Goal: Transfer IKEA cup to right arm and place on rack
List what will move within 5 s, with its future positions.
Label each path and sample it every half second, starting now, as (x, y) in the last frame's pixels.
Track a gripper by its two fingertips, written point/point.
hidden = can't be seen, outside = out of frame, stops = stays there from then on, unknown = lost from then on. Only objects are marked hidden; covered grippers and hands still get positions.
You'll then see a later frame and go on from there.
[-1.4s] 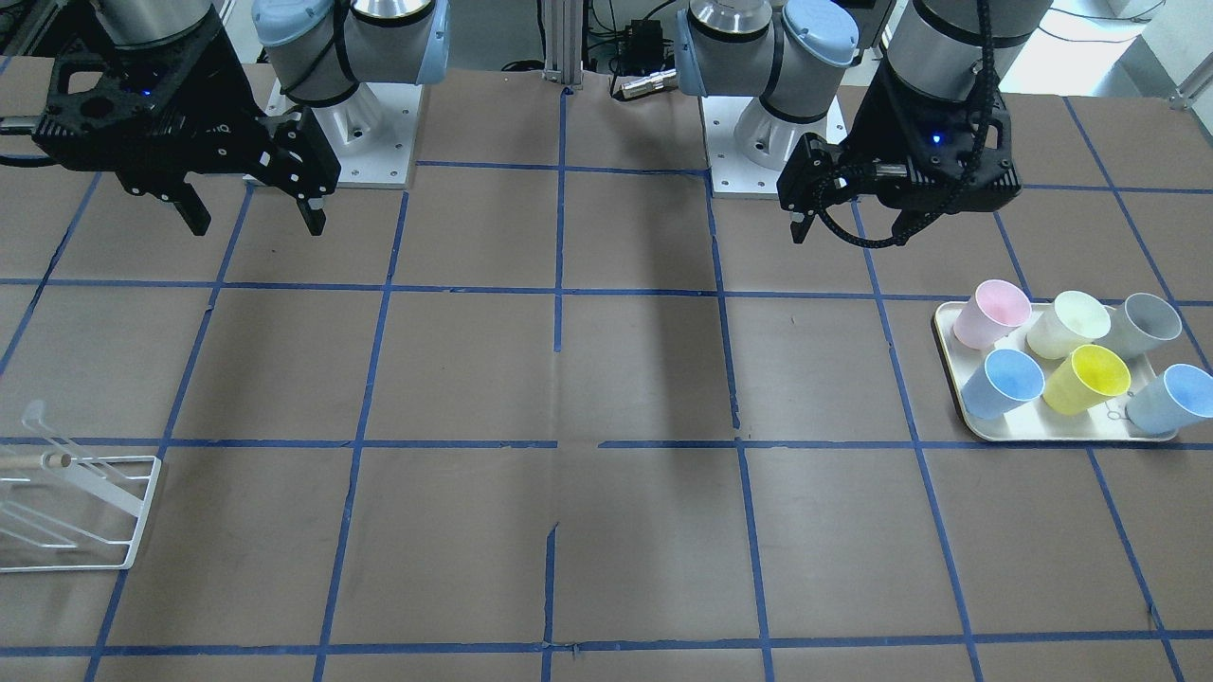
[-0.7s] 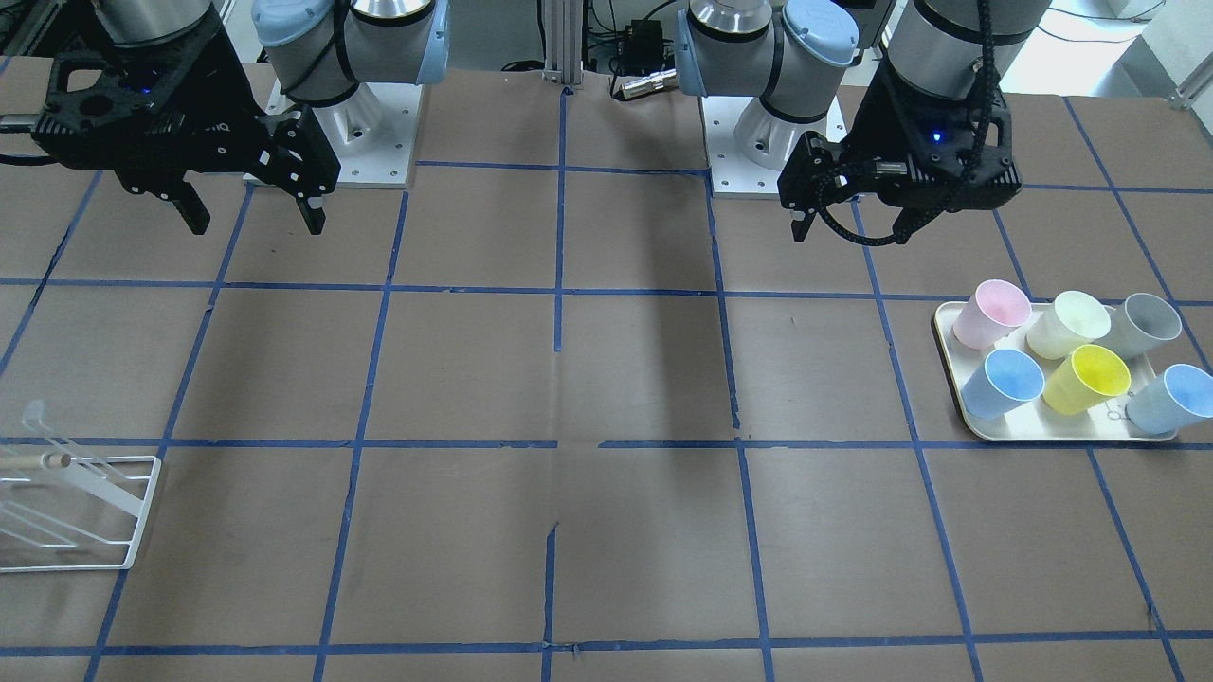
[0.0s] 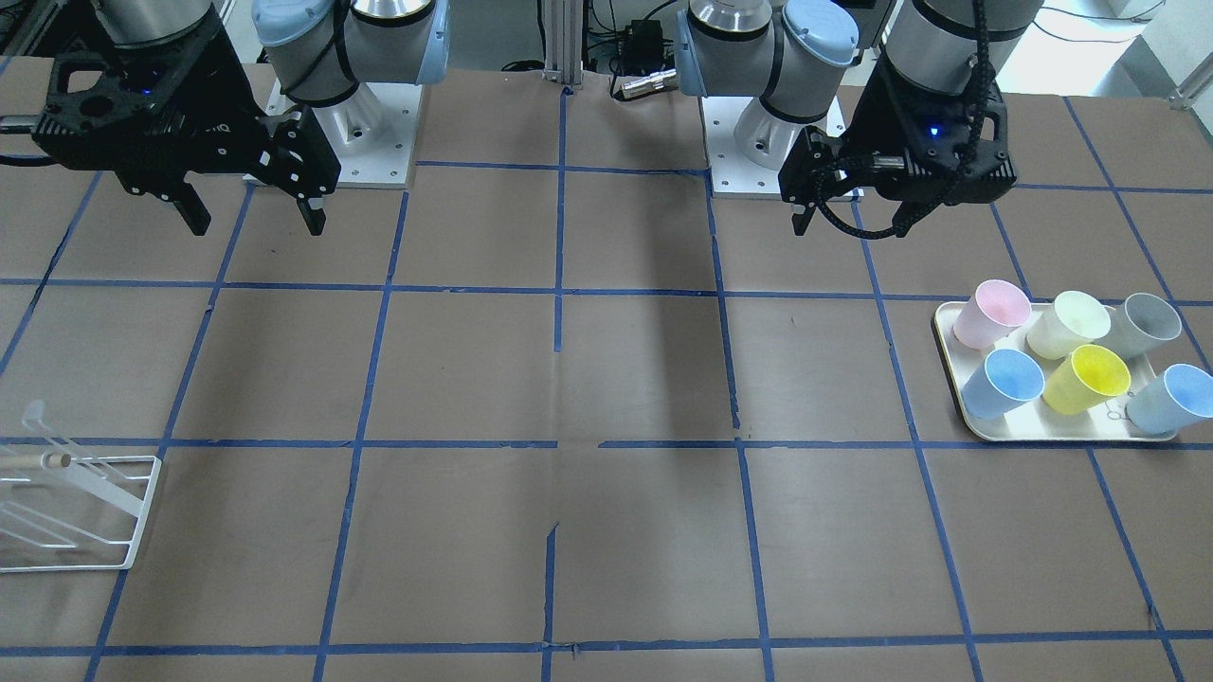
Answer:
robot's left gripper: (892, 232)/(800, 230) (918, 244)/(829, 241) (1012, 290)/(931, 273) (1088, 364)/(1010, 338) (1119, 401)/(1045, 371) (1102, 412)/(1034, 383) (1085, 417)/(1019, 386) (1077, 415)/(1015, 384) (1071, 416)/(1014, 387) (1052, 414)/(1015, 395) (1038, 410)/(1017, 399)

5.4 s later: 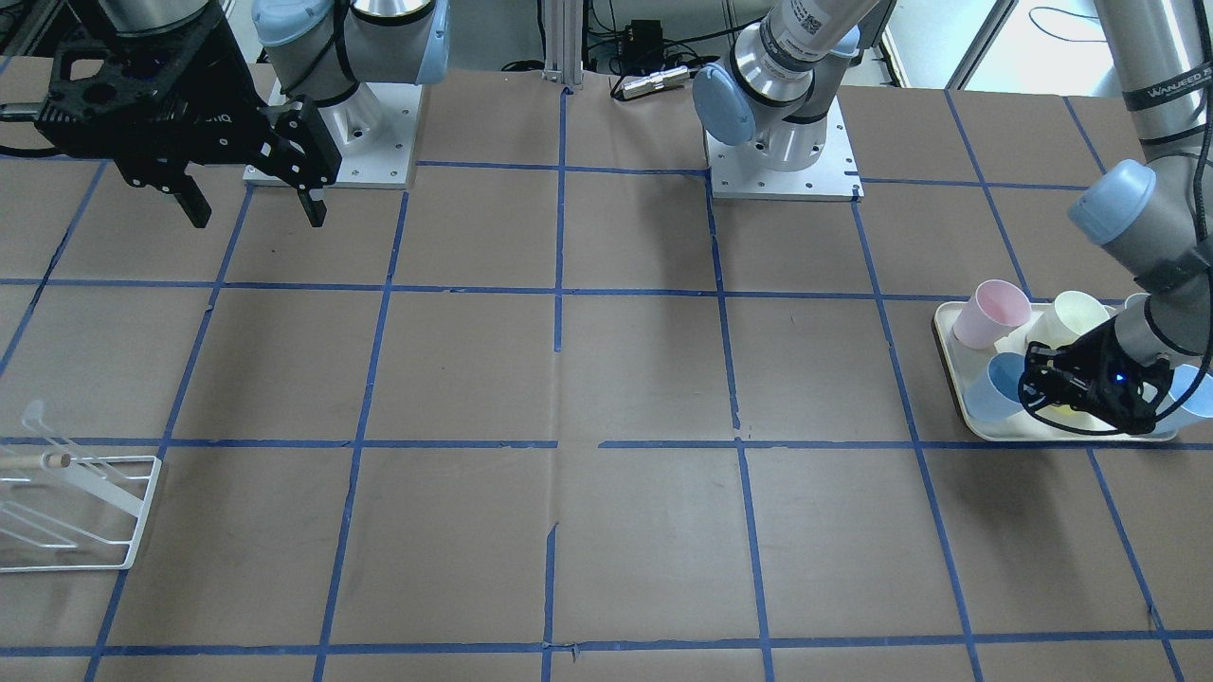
light blue cup: (1001, 386) (1003, 382) (1005, 377) (995, 372) (940, 366) (826, 339) (719, 300) (620, 249) (548, 213) (502, 192) (457, 172)
robot's left gripper: (1032, 406)/(1020, 400) (1027, 398)/(1025, 397) (1034, 392)/(1031, 391) (1034, 387)/(1032, 386) (972, 387)/(970, 385) (849, 362)/(847, 360) (723, 337)/(723, 335) (601, 275)/(601, 272) (531, 220)/(532, 217) (490, 203)/(491, 200) (460, 203)/(460, 200)
robot's right gripper: (315, 220)/(210, 221) (315, 220)/(211, 220) (315, 220)/(211, 220) (315, 219)/(211, 220) (315, 219)/(211, 220) (317, 220)/(213, 221) (313, 219)/(208, 220) (295, 215)/(194, 217) (265, 196)/(182, 199) (277, 144)/(218, 146) (283, 135)/(242, 119)

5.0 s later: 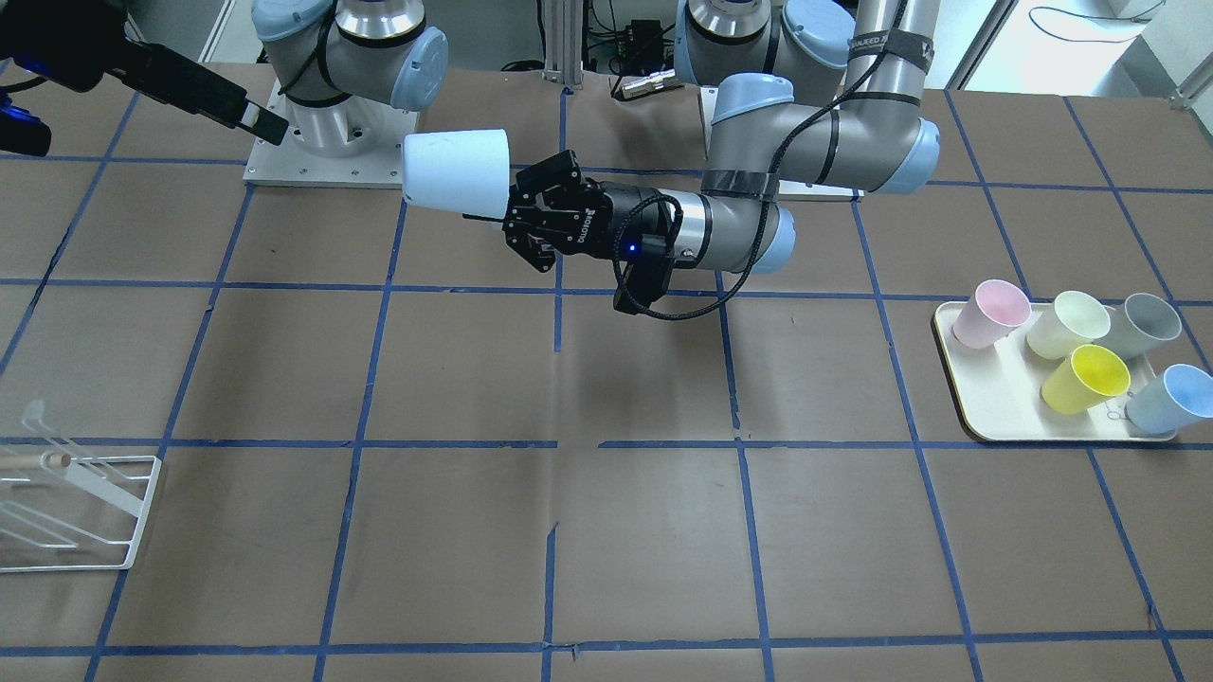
light blue cup: (457, 172) (445, 164) (434, 156) (428, 152) (428, 152) (428, 152) (428, 152) (428, 153) (421, 156) (408, 162) (392, 168)
robot's left gripper: (460, 203)/(461, 200) (444, 193)/(444, 190) (438, 185)/(438, 182) (436, 183)/(437, 180) (435, 183)/(436, 180) (435, 182)/(435, 179) (435, 181)/(435, 178) (435, 180)/(435, 176) (434, 182)/(435, 172) (436, 200)/(443, 150) (450, 209)/(457, 146)
robot's right gripper: (283, 134)/(242, 119) (297, 173)/(277, 126) (306, 224)/(307, 157) (346, 209)/(342, 141) (372, 191)/(362, 125) (406, 179)/(389, 116) (415, 174)/(397, 112) (420, 173)/(404, 119) (420, 170)/(407, 125) (415, 172)/(402, 128) (377, 181)/(368, 140)

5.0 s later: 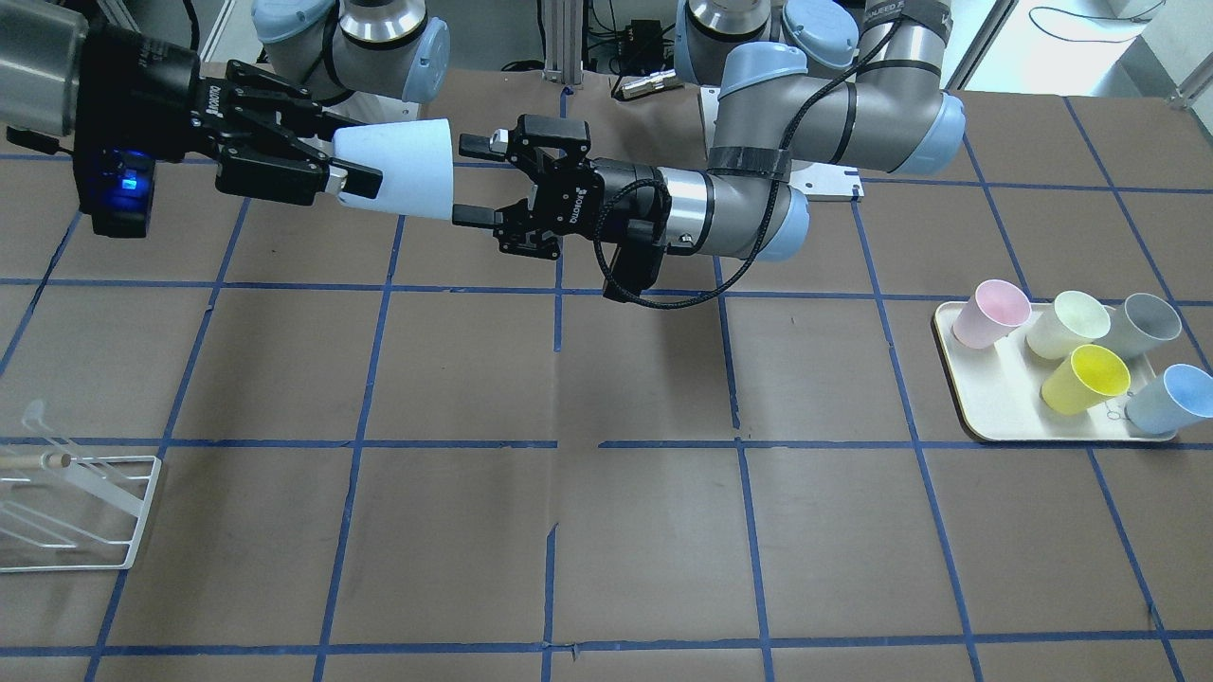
light blue cup: (394, 167) (303, 204) (211, 240) (131, 279) (92, 325) (52, 371) (33, 401) (39, 412) (46, 421) (55, 422) (59, 422)
robot's left gripper: (450, 208)/(457, 146) (500, 237)/(502, 173) (587, 296)/(572, 235) (696, 364)/(649, 323) (810, 394)/(739, 373) (872, 334)/(782, 317) (872, 283)/(775, 272) (885, 270)/(785, 261) (893, 241)/(794, 232) (911, 240)/(811, 230) (916, 246)/(816, 235)
robot's right gripper: (379, 180)/(370, 139) (312, 205)/(297, 172) (237, 231)/(197, 214) (123, 267)/(62, 253) (21, 311)/outside (24, 358)/outside (33, 387)/outside (44, 397)/outside (59, 405)/outside (58, 400)/outside (42, 354)/outside

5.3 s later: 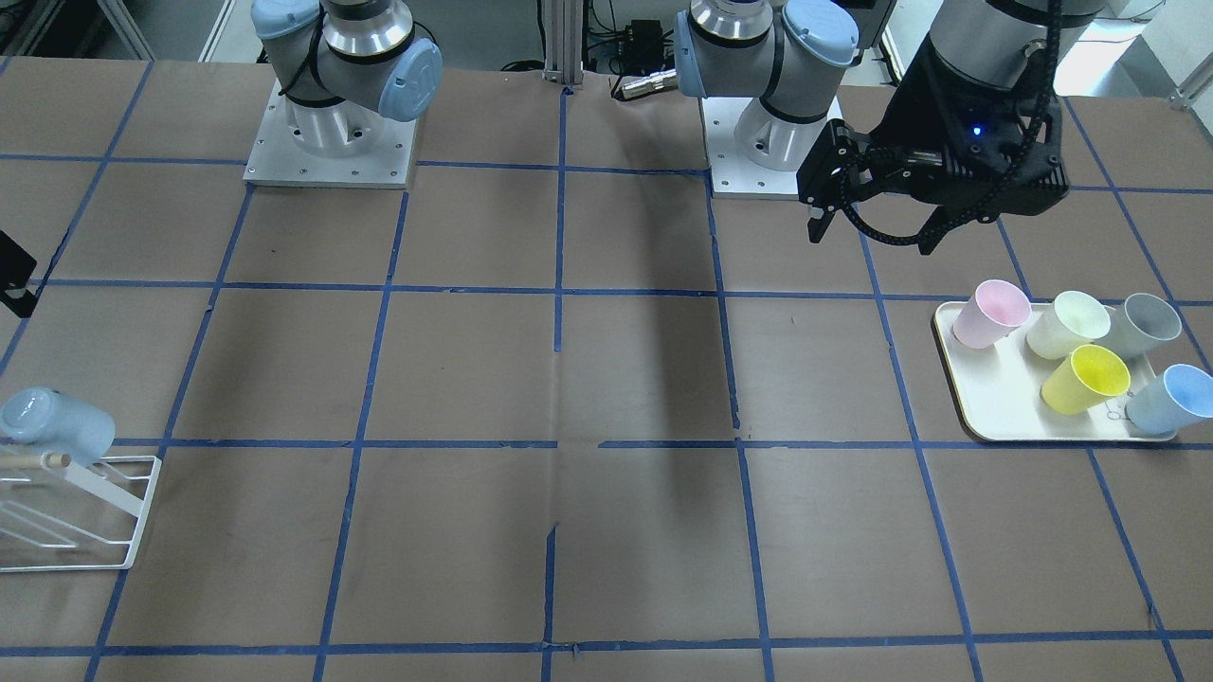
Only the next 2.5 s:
robot's right gripper: (28, 311)/outside (35, 239)/outside (180, 216)/(69, 221) (319, 207)/(213, 211) (337, 217)/(233, 222) (331, 228)/(225, 227)

